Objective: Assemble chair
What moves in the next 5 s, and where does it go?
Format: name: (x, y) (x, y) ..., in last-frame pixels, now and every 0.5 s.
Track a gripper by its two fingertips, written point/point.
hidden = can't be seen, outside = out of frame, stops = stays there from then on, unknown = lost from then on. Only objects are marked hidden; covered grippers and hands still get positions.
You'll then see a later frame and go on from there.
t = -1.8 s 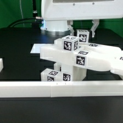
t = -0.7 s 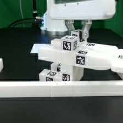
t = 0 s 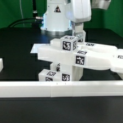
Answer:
white chair assembly: (77, 60) (77, 60) (77, 60) (77, 60) (76, 59) (76, 59) (76, 60) (75, 60) stops
gripper: (77, 37)/(79, 39) (74, 37)/(85, 39) (69, 37)/(91, 39) (66, 38)/(90, 37) (71, 38)/(82, 38) (72, 38)/(81, 38) (73, 37)/(81, 38) (76, 37)/(78, 39) (75, 37)/(80, 40) (72, 37)/(84, 40) (68, 37)/(92, 38)

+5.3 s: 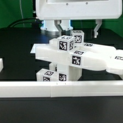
white tagged chair nut: (77, 37) (76, 37) (74, 37) (74, 37) (74, 38) (75, 38) (75, 38) (75, 38) (75, 38) (74, 38) (71, 38)
white chair assembly: (75, 60) (74, 60) (72, 60) (72, 60) (71, 60) (70, 60) (70, 60) (70, 60) (70, 60) (69, 60) (67, 60)
gripper: (66, 37)/(91, 37) (67, 39)/(82, 38) (68, 39)/(79, 38) (68, 38)/(77, 39) (70, 38)/(75, 39) (72, 38)/(75, 40) (70, 36)/(81, 40) (66, 37)/(86, 39) (61, 38)/(86, 37) (67, 38)/(78, 37) (67, 37)/(77, 38)

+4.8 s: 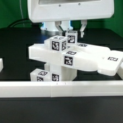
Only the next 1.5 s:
white chair assembly: (68, 60) (66, 61) (65, 61) (64, 61)
gripper: (67, 38)/(78, 37) (67, 37)/(76, 38) (69, 37)/(76, 39) (72, 34)/(79, 36)

